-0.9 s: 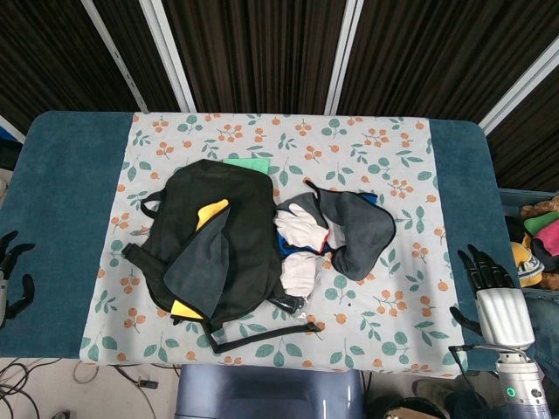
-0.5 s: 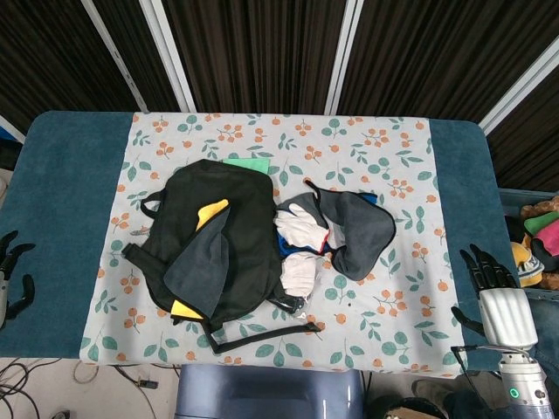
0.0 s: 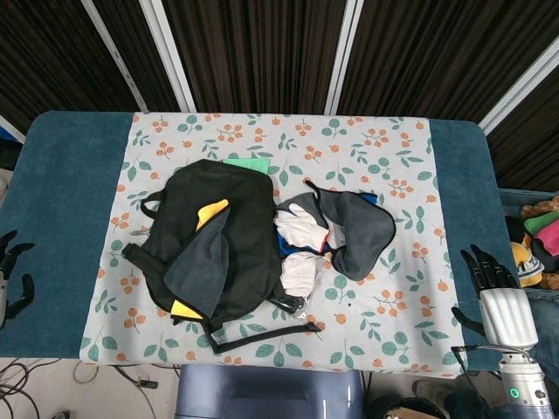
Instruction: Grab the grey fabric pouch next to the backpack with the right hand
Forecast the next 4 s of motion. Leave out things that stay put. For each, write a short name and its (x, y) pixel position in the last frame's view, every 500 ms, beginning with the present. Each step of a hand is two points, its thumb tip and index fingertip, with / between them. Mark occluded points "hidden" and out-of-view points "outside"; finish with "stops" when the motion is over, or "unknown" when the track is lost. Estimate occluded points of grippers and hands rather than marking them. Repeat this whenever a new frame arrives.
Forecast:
grey fabric pouch with blue lining: (358, 229) (358, 229) (358, 229) (358, 229) (358, 229) (357, 232) (356, 234) (367, 215) (376, 200)
right robot hand: (453, 308)/(462, 251) (443, 310)/(447, 251) (402, 271)/(391, 213) (367, 255)/(357, 206) (345, 245)/(336, 202) (342, 243)/(335, 218) (345, 241)/(338, 221) (371, 223)/(365, 200) (390, 209)/(384, 185)

